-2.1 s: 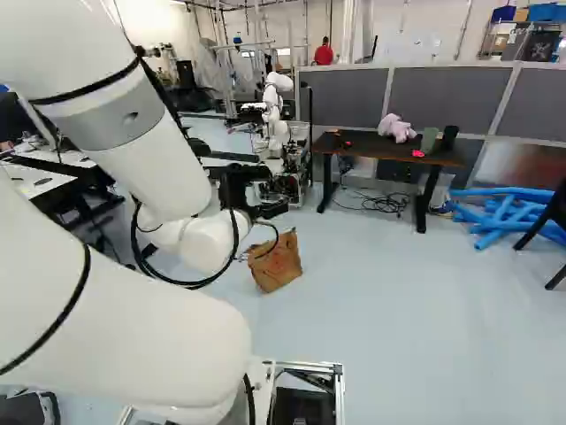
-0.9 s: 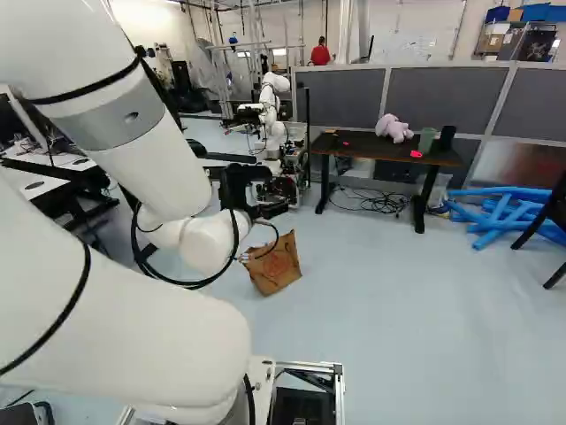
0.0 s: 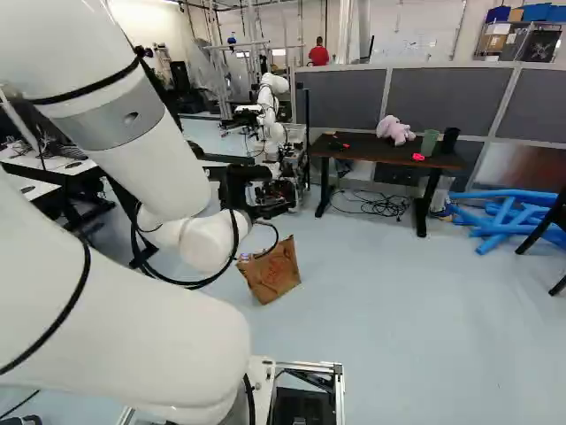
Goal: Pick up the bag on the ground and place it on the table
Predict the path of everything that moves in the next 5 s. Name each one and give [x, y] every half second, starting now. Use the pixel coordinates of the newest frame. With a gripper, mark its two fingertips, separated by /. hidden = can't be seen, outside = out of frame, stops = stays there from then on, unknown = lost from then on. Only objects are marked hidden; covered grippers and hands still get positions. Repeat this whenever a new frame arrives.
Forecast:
brown paper bag: [270, 271] [273, 278] [281, 288] [285, 298] [283, 306] stops
robot gripper: [287, 209]/[286, 202] [287, 209]/[286, 202] [287, 209]/[286, 202] [288, 209]/[287, 202] [288, 209]/[287, 202] [289, 209]/[288, 203] [291, 216]/[289, 209] [292, 222]/[291, 216] [294, 227]/[292, 221] [295, 232]/[293, 226] [295, 239]/[295, 232]

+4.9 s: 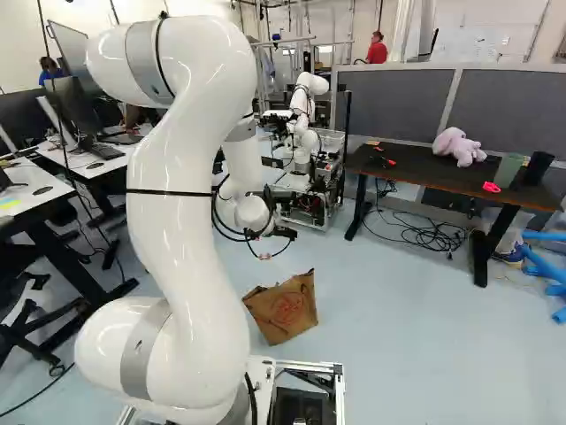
robot gripper: [295, 237]/[294, 231] [295, 244]/[295, 237] [295, 255]/[296, 248] [293, 268]/[296, 260] [290, 280]/[293, 272] [287, 293]/[289, 283] [284, 301]/[285, 290] [284, 307]/[285, 293] [284, 305]/[284, 290] [282, 300]/[282, 289] [281, 295]/[281, 290]

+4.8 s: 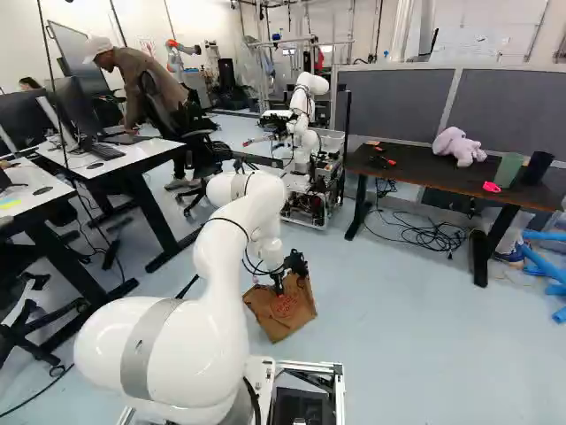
brown paper bag: [280, 305] [279, 300] [279, 296] [279, 293] [278, 291] [277, 292] [276, 293] [274, 296] [271, 299] [269, 294] [268, 288]
robot gripper: [281, 297]/[281, 290] [280, 293]/[280, 289] [279, 290]/[279, 285] [279, 287]/[279, 282] [278, 284]/[278, 280] [276, 284]/[277, 280] [274, 285]/[275, 280] [272, 288]/[273, 283] [269, 291]/[270, 287] [268, 287]/[269, 283] [268, 281]/[269, 276]

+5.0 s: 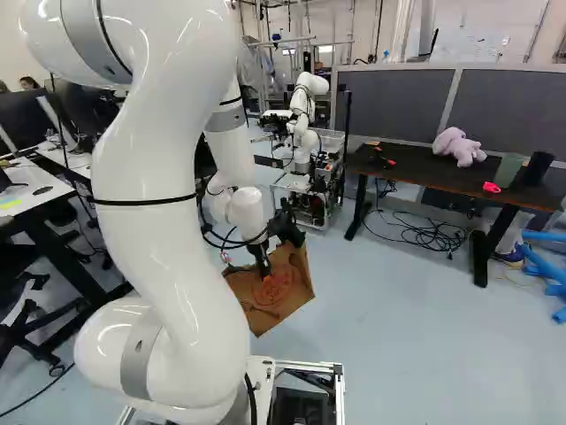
brown paper bag: [268, 288] [268, 280] [267, 271] [265, 262] [263, 253] [260, 243] [260, 237] stops
robot gripper: [268, 281]/[269, 276] [269, 273]/[270, 268] [269, 263]/[270, 259] [269, 254]/[270, 249] [268, 244]/[269, 239] [266, 233]/[267, 229] [265, 228]/[266, 223] stops

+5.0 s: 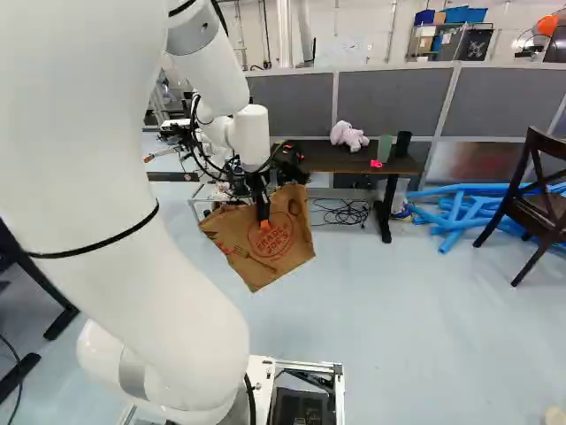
brown paper bag: [261, 236] [261, 236] [260, 236] [260, 236] [260, 236] [260, 236] [259, 231] [257, 225] [253, 217] [249, 208] [246, 197]
robot gripper: [264, 227]/[265, 222] [264, 227]/[265, 222] [264, 227]/[265, 222] [264, 227]/[265, 222] [264, 227]/[265, 222] [264, 227]/[265, 222] [263, 223]/[264, 218] [261, 218]/[262, 213] [258, 209]/[259, 205] [254, 200]/[255, 195] [252, 189]/[254, 184]

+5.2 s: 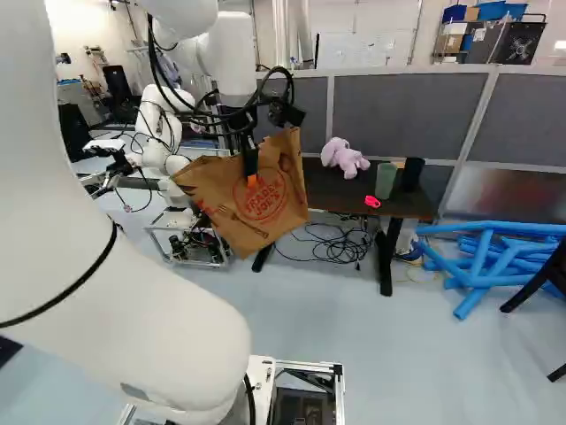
brown paper bag: [246, 192] [246, 190] [247, 190] [247, 190] [247, 190] [247, 190] [247, 190] [248, 189] [252, 186] [261, 181] [265, 177]
robot gripper: [252, 184]/[254, 180] [253, 183]/[255, 179] [253, 183]/[255, 179] [253, 183]/[255, 179] [253, 183]/[255, 179] [253, 183]/[255, 179] [253, 183]/[255, 179] [254, 182]/[256, 178] [258, 179]/[260, 175] [264, 174]/[266, 170] [268, 170]/[270, 166]

